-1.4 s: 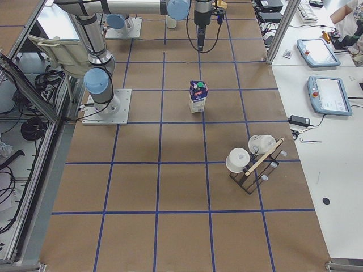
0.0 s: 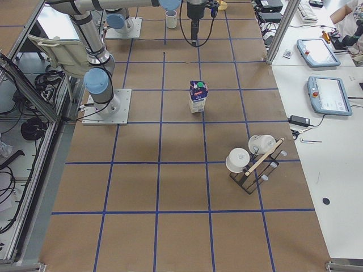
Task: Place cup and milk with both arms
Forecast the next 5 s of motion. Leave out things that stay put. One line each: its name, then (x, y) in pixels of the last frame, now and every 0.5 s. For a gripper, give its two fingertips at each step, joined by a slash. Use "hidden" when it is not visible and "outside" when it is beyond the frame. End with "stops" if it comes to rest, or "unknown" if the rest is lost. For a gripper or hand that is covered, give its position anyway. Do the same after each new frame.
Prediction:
right gripper: (194, 46)/(194, 43) (197, 47)/(197, 43) (200, 47)/(200, 43) (203, 47)/(203, 44) (207, 49)/(207, 46) (208, 55)/(208, 52) (210, 62)/(210, 58) (211, 69)/(211, 65) (209, 80)/(209, 77) (206, 89)/(205, 85) (202, 93)/(201, 88)

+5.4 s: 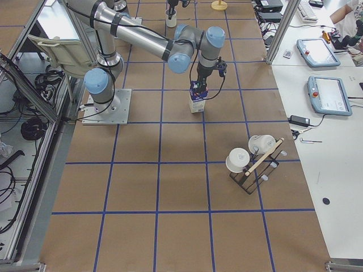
blue and white milk carton: (198, 97) (201, 97) (203, 96) (204, 93) (206, 89) (205, 85) (206, 82) (207, 80) (211, 72) (214, 64) (215, 63)
white cup: (171, 19) (177, 16) (181, 15) hidden hidden (214, 56) (214, 57) (215, 58) hidden hidden hidden
right gripper: (201, 92)/(200, 88) (203, 90)/(203, 87) (205, 88)/(205, 84) (206, 84)/(206, 80) (207, 80)/(207, 76) (207, 76)/(207, 73) (208, 73)/(208, 70) (209, 71)/(209, 67) (212, 63)/(212, 60) (216, 56)/(216, 53) (216, 55)/(216, 52)
left gripper: (170, 19)/(171, 16) (176, 17)/(177, 14) (180, 15)/(181, 12) outside outside outside outside outside outside outside outside

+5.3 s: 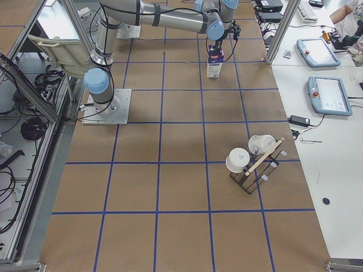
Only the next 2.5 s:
right gripper: (217, 54)/(217, 51) (217, 54)/(217, 50) (217, 54)/(217, 49) (213, 52)/(213, 48) (209, 51)/(210, 47) (207, 50)/(208, 46)

